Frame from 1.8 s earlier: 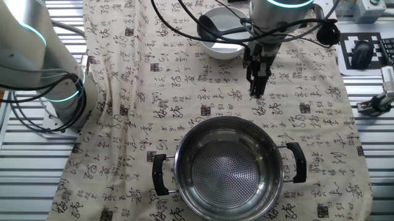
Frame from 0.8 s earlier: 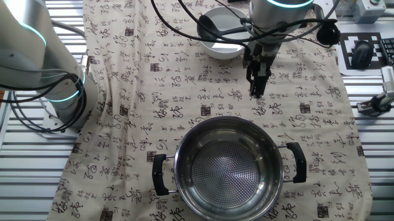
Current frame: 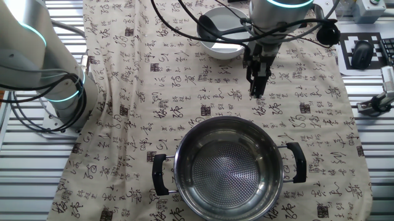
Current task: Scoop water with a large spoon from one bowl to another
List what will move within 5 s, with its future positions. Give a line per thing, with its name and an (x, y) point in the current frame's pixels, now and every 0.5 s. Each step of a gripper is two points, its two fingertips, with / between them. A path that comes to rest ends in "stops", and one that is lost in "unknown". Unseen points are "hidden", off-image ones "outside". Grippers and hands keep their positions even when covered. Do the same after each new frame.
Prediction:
gripper: (251, 61)/(253, 94) (250, 70)/(252, 89) (251, 78)/(251, 81) (251, 80)/(251, 80) (251, 80)/(251, 80) (251, 80)/(251, 80) (250, 80)/(250, 80) (249, 80)/(249, 80) (255, 72)/(255, 72) (260, 51)/(260, 51) (261, 48)/(261, 48)

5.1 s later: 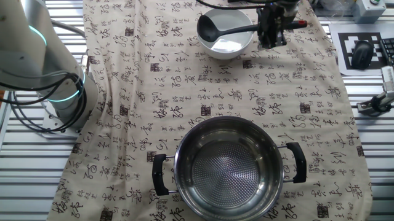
gripper: (261, 49)/(261, 49) (262, 40)/(262, 41) (262, 19)/(266, 33) (262, 17)/(265, 31) (264, 19)/(267, 30) (274, 10)/(276, 26) (272, 11)/(275, 27) (271, 13)/(274, 29) (271, 19)/(275, 35) (273, 20)/(277, 36) (273, 22)/(276, 34)

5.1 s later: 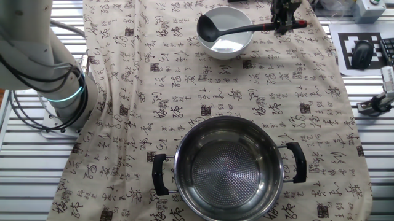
black ladle with red-tipped handle: (246, 28) (246, 28) (246, 31) (247, 28) (252, 25) (255, 18) stops
gripper: (273, 23)/(276, 33) (274, 24)/(276, 34) (273, 26)/(275, 32) (276, 22)/(278, 27) (279, 14)/(281, 20) (282, 7)/(284, 13) (287, 4)/(289, 10) (287, 4)/(289, 10) (283, 8)/(285, 14) stops

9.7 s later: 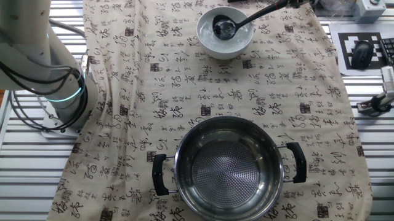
black ladle with red-tipped handle: (259, 14) (257, 14) (256, 14) (257, 15) (257, 15) (256, 14) (256, 11) (255, 9) (254, 9) (251, 8) (248, 8)
gripper: outside/(287, 6) outside/(285, 5) outside/(283, 5) outside/(283, 4) outside/(284, 4) outside outside outside outside outside outside

